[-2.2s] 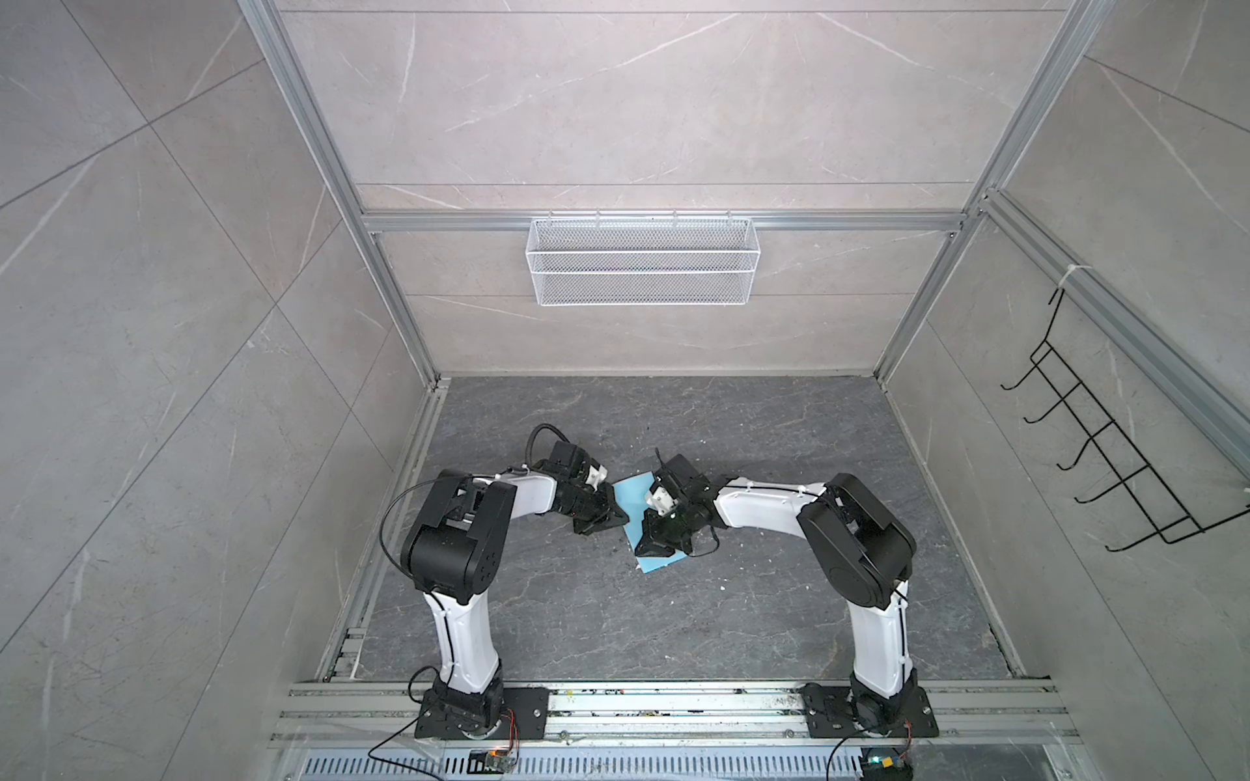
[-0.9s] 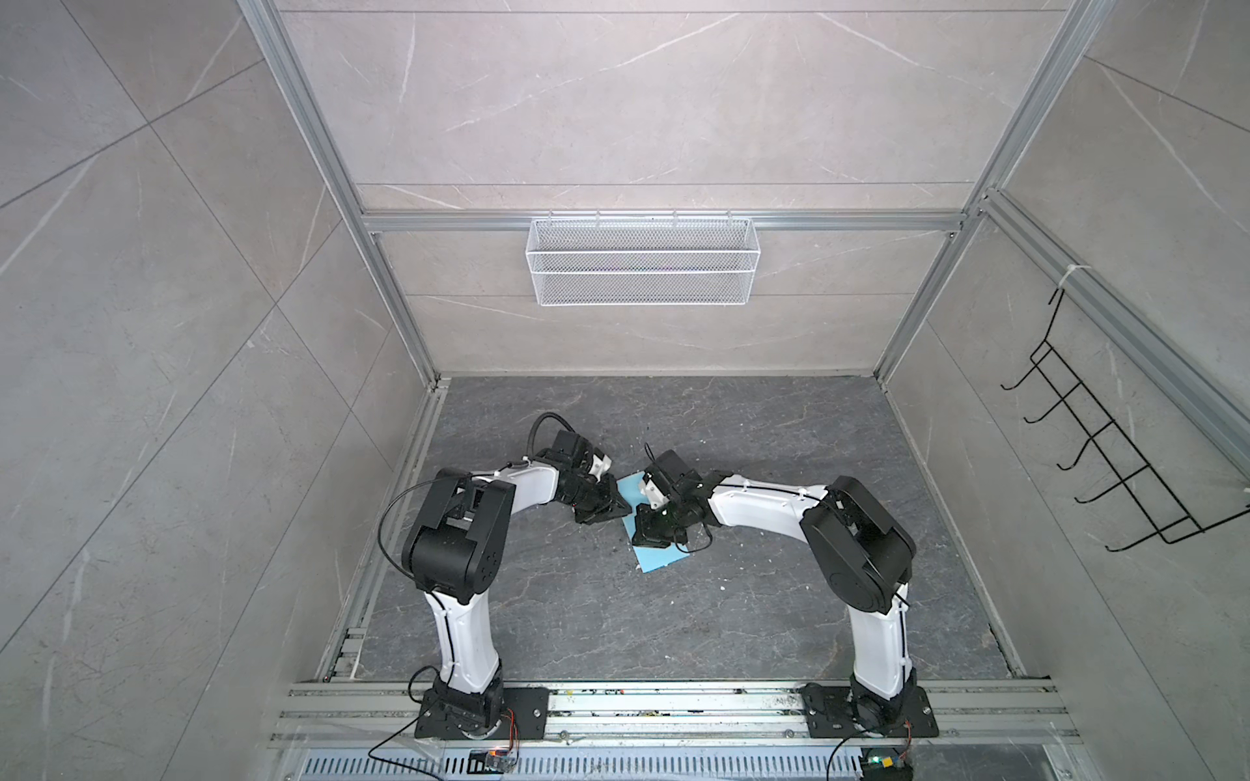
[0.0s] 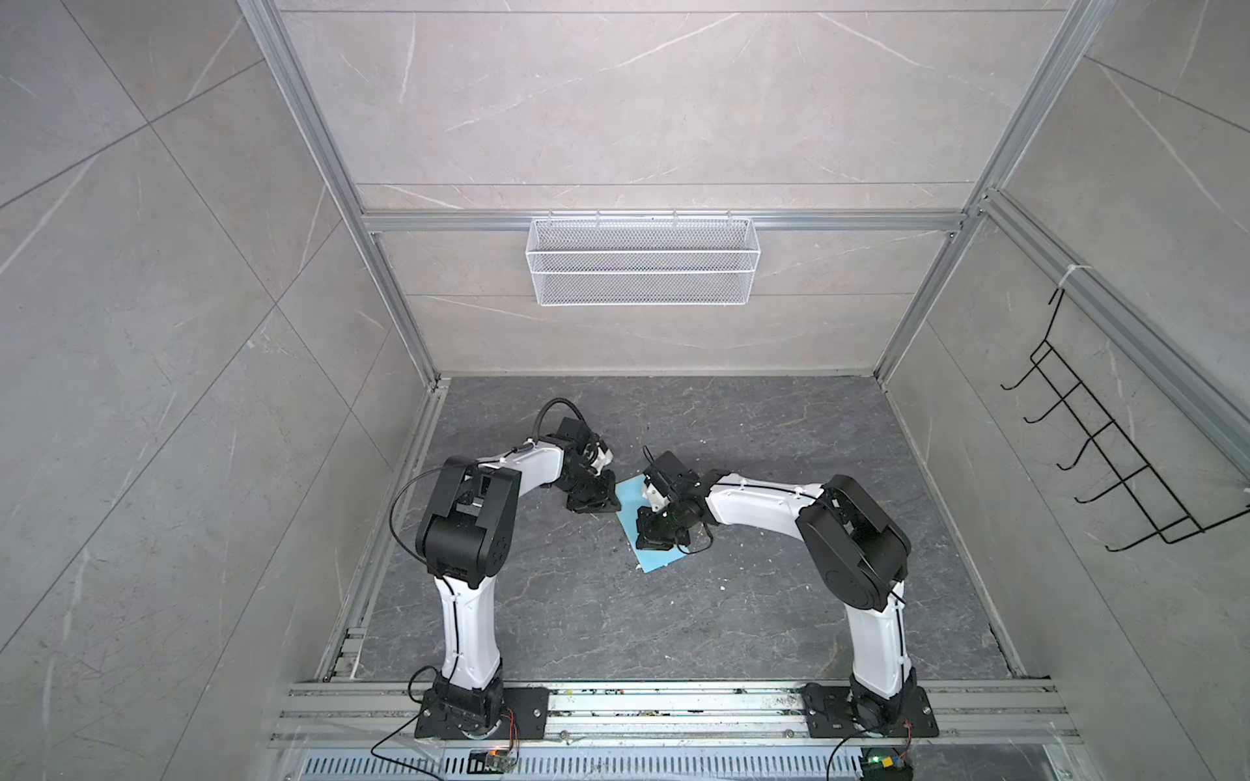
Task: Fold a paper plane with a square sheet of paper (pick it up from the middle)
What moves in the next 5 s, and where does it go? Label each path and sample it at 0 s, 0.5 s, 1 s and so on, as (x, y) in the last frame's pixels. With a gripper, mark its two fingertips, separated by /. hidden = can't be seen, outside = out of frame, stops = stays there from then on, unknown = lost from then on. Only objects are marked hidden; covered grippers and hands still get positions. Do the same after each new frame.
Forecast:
left gripper: (621, 506)/(617, 510) (609, 490)/(605, 494) (621, 498)/(615, 502) (623, 497)/(618, 501) (621, 496)/(616, 500) (621, 487)/(615, 490) (618, 472)/(612, 476) (619, 495)/(605, 507) (627, 497)/(613, 509) (635, 490)/(624, 500) (642, 498)/(630, 506)
right gripper: (637, 545)/(641, 549) (637, 545)/(641, 549) (637, 545)/(641, 549) (637, 545)/(641, 549) (637, 545)/(641, 549) (637, 545)/(641, 549) (632, 528)/(636, 533) (661, 517)/(666, 523) (667, 527)/(673, 533) (667, 540)/(673, 546) (668, 539)/(676, 547)

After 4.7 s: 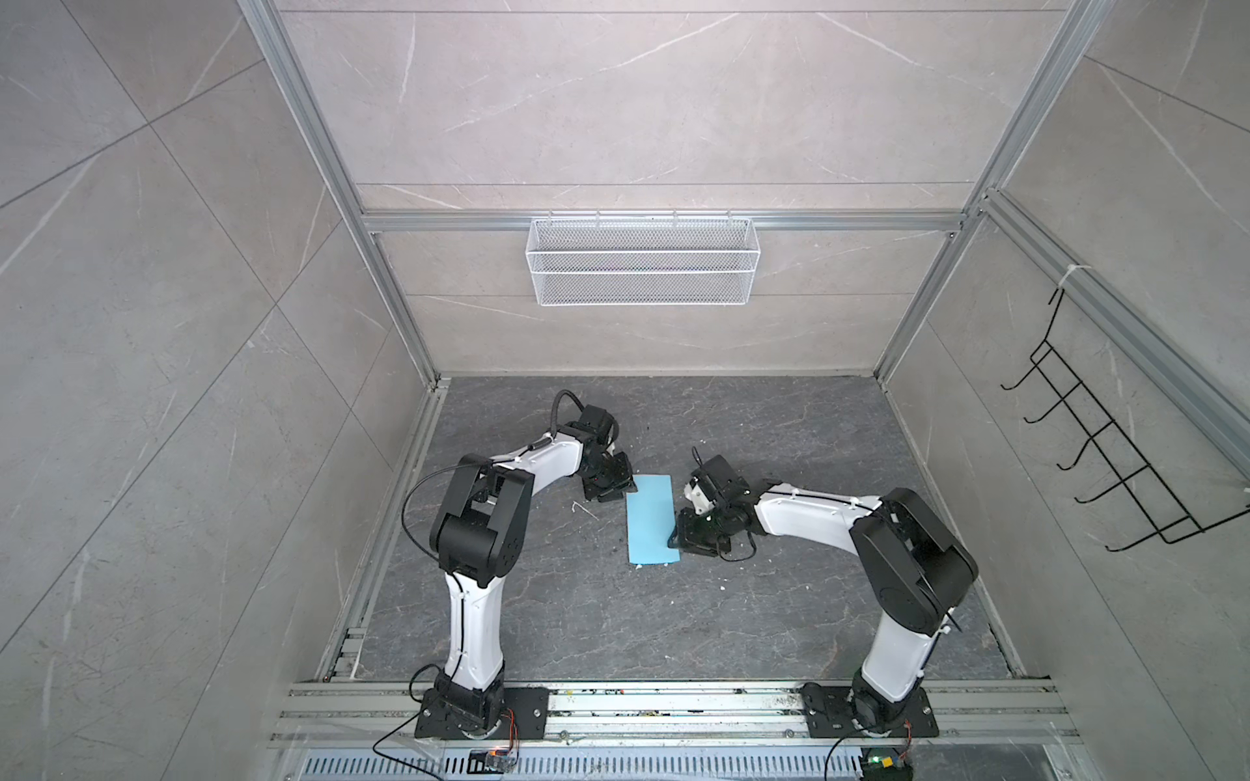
left gripper: (637, 486)/(625, 496) (644, 504)/(632, 511) (637, 511)/(627, 517) (637, 512)/(627, 517) (637, 512)/(627, 517) (637, 512)/(627, 517) (637, 512)/(627, 517) (637, 512)/(627, 517) (638, 511)/(628, 517) (642, 510)/(632, 516) (650, 501)/(641, 509)

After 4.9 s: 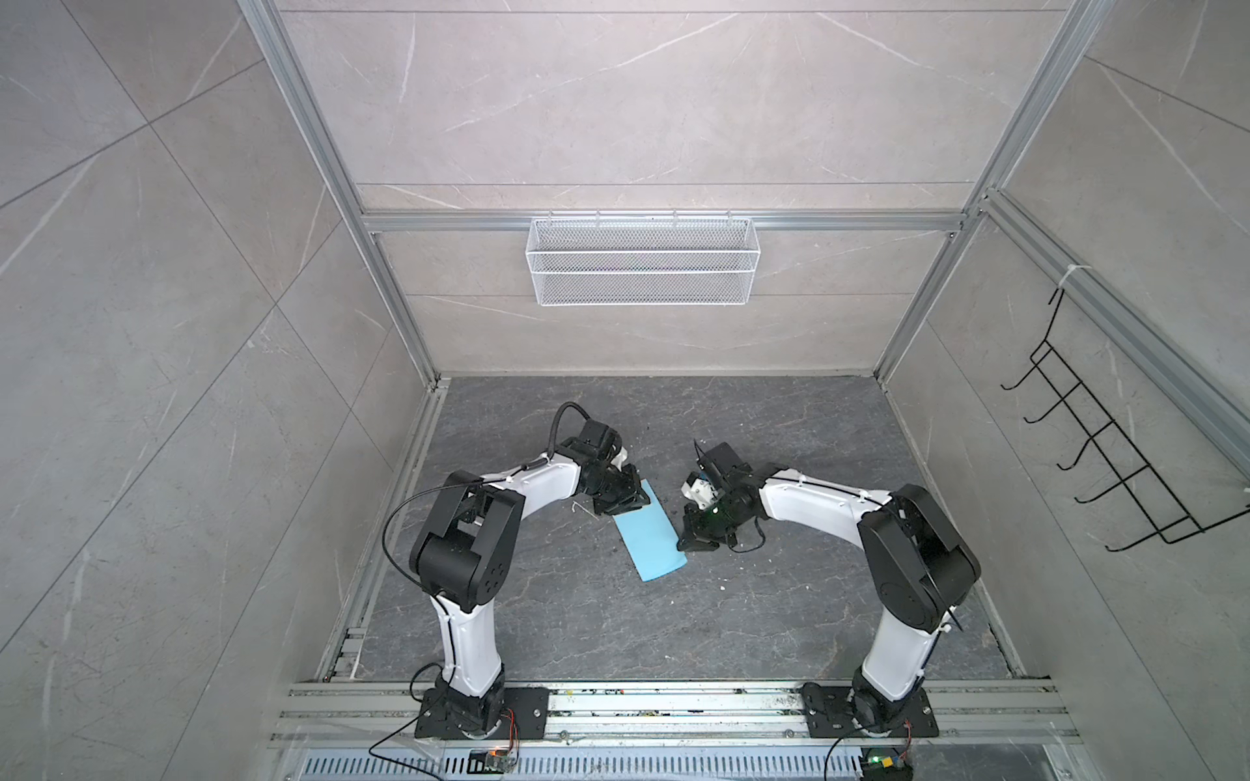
left gripper: (650, 500)/(641, 508) (649, 512)/(641, 519) (646, 519)/(638, 523) (646, 519)/(638, 523) (643, 520)/(635, 525) stops
right gripper: (676, 547)/(682, 551) (684, 543)/(690, 546) (673, 535)/(678, 540) (659, 533)/(663, 538) (655, 534)/(659, 539) stops

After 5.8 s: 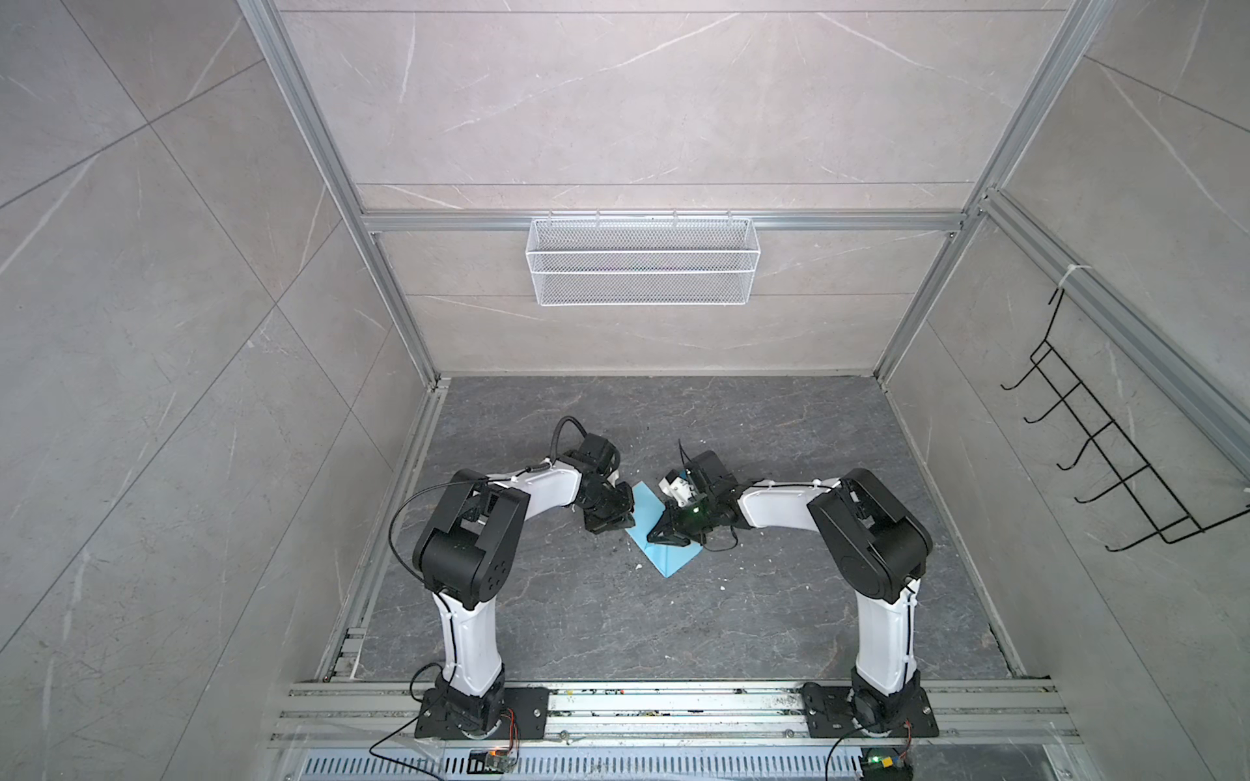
right gripper: (646, 537)/(650, 543) (644, 536)/(648, 542) (642, 535)/(646, 541) (647, 537)/(651, 543) (648, 538)/(652, 544) (650, 539)/(654, 545) (654, 551)/(658, 556) (660, 568)/(664, 572) (654, 545)/(658, 551) stops

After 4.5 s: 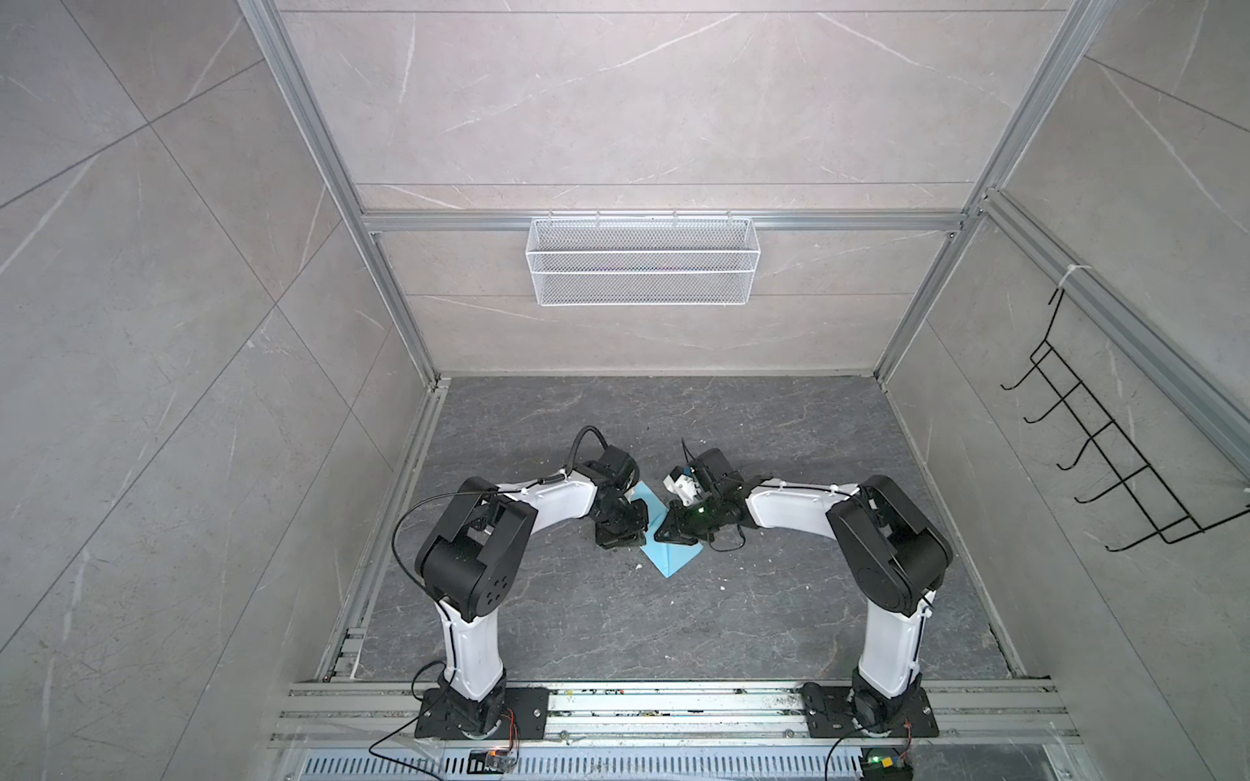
left gripper: (646, 541)/(639, 545) (645, 541)/(637, 545) (654, 533)/(646, 538) (669, 553)/(661, 557) (670, 562)/(662, 566) (670, 562)/(662, 566) (670, 562)/(662, 566) (670, 562)/(662, 566) (670, 562)/(662, 566) (670, 562)/(662, 566) (678, 541)/(670, 545)
right gripper: (654, 537)/(658, 543) (659, 539)/(663, 544) (660, 539)/(664, 545) (662, 539)/(666, 545) (662, 541)/(666, 547) (662, 525)/(666, 531) (662, 523)/(666, 529) (682, 500)/(685, 506) (668, 525)/(672, 531) stops

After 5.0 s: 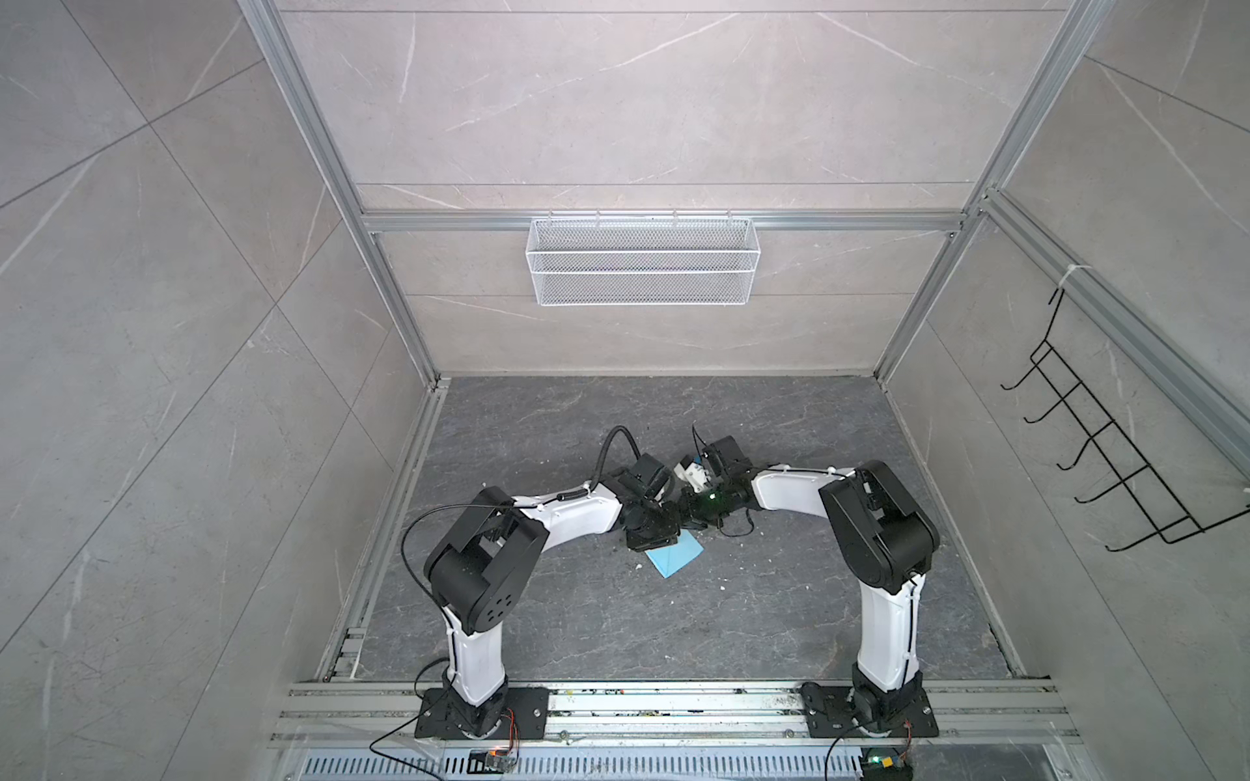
left gripper: (678, 541)/(670, 545) (673, 547)/(665, 551) (668, 559)/(660, 562) (668, 560)/(660, 564) (674, 554)/(666, 558) (673, 557)/(665, 561) (671, 558)/(663, 562) (669, 557)/(661, 561) (667, 557)/(659, 561) (664, 564)/(656, 568) (664, 570)/(656, 574)

